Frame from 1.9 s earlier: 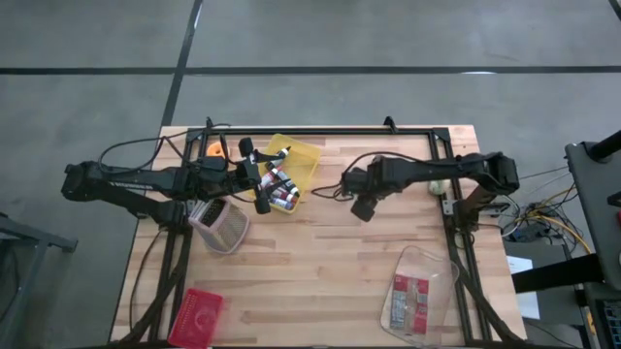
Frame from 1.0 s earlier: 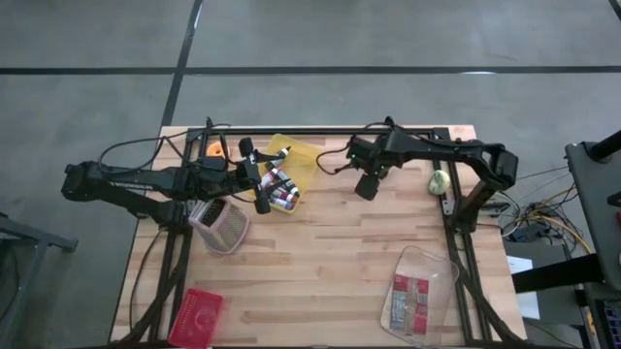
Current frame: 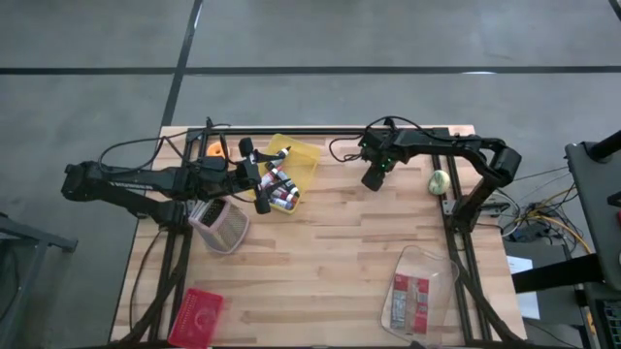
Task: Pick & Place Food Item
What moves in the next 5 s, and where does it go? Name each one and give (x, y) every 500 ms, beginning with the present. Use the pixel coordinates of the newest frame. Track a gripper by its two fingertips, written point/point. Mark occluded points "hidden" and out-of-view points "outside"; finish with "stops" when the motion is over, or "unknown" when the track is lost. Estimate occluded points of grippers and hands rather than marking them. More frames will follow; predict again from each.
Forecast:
robot's right gripper: (373, 174)/(378, 168) (372, 175)/(377, 170) (372, 174)/(379, 171) (364, 170)/(370, 168) (366, 168)/(371, 167) (364, 176)/(369, 175) (360, 179)/(365, 178) (353, 176)/(365, 172) (358, 171)/(373, 168) (364, 167)/(377, 167) (364, 169)/(377, 169)

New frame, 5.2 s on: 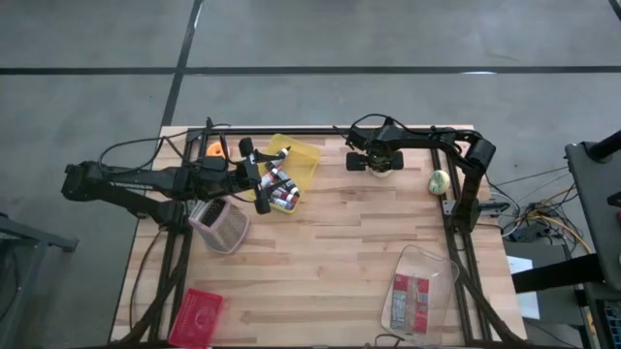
orange toy donut: (381, 166) (381, 166) (381, 166) (380, 168) (376, 172) (370, 174) hidden hidden hidden (335, 207) (335, 206)
robot's right gripper: (365, 169)/(377, 169) (369, 170)/(375, 170) (372, 168)/(375, 168) (371, 170)/(373, 170) (370, 175)/(372, 175) (363, 178)/(365, 178) (348, 176)/(350, 175) (332, 174)/(332, 172) (335, 191)/(334, 189) (344, 211)/(343, 209) (344, 212)/(342, 209)

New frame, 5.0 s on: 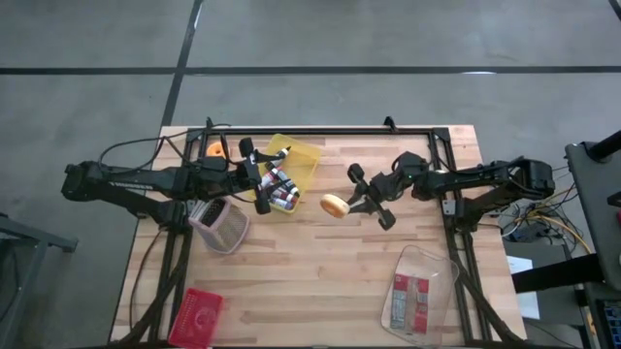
robot's left gripper: (284, 157)/(290, 178) (293, 183)/(291, 205) (294, 200)/(287, 221) (313, 191)/(311, 212) (314, 190)/(313, 211) (325, 188)/(323, 209) (331, 193)/(327, 213) (331, 201)/(325, 221) (330, 204)/(326, 217) (328, 208)/(327, 212) (328, 209)/(327, 212)

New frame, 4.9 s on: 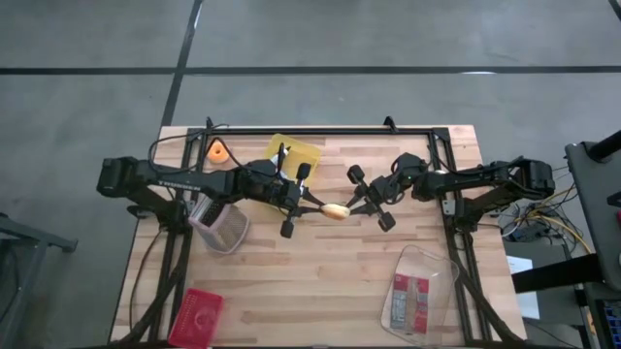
orange toy donut: (336, 211) (335, 213) (335, 214) (334, 214) (326, 215) (307, 216) (287, 218) (258, 234) (224, 259) (220, 274) (226, 283)
robot's left gripper: (328, 209)/(328, 212) (328, 209)/(327, 212) (328, 209)/(327, 212) (328, 210)/(327, 212) (328, 210)/(327, 213) (314, 203)/(313, 206) (280, 203)/(280, 205) (256, 230)/(256, 231) (220, 254)/(221, 255) (219, 268)/(219, 269) (230, 274)/(229, 275)
robot's right gripper: (344, 213)/(342, 211) (344, 213)/(342, 210) (347, 218)/(339, 207) (345, 218)/(336, 201) (346, 220)/(335, 202) (362, 227)/(347, 213) (362, 228)/(347, 213) (361, 226)/(346, 211) (358, 220)/(344, 203) (347, 207)/(339, 189) (347, 207)/(339, 189)

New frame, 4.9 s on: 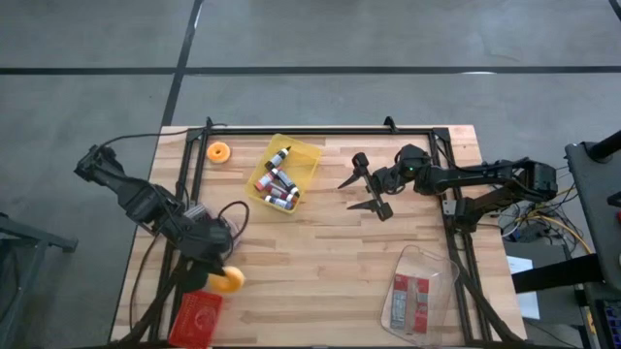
orange toy donut: (226, 279) (228, 298) (213, 307) (206, 307) (203, 307) hidden hidden hidden hidden (202, 304) (202, 304)
robot's left gripper: (226, 272)/(225, 273) (230, 289)/(229, 291) (213, 297)/(213, 298) (207, 300)/(208, 301) (206, 300)/(206, 301) (205, 298)/(206, 300) (194, 299)/(194, 300) (199, 295)/(199, 296) (204, 306)/(204, 307) stops

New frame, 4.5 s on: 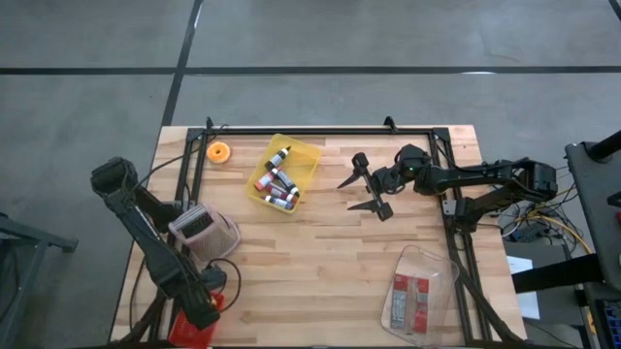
robot's left gripper: (202, 302)/(204, 305) (202, 301)/(205, 309) (200, 300)/(206, 311) (199, 299)/(206, 312) (194, 303)/(200, 316) (200, 307)/(206, 320) (240, 265)/(242, 282) (255, 234)/(260, 251) (254, 186)/(264, 197) (246, 172)/(257, 180) (242, 179)/(253, 187)

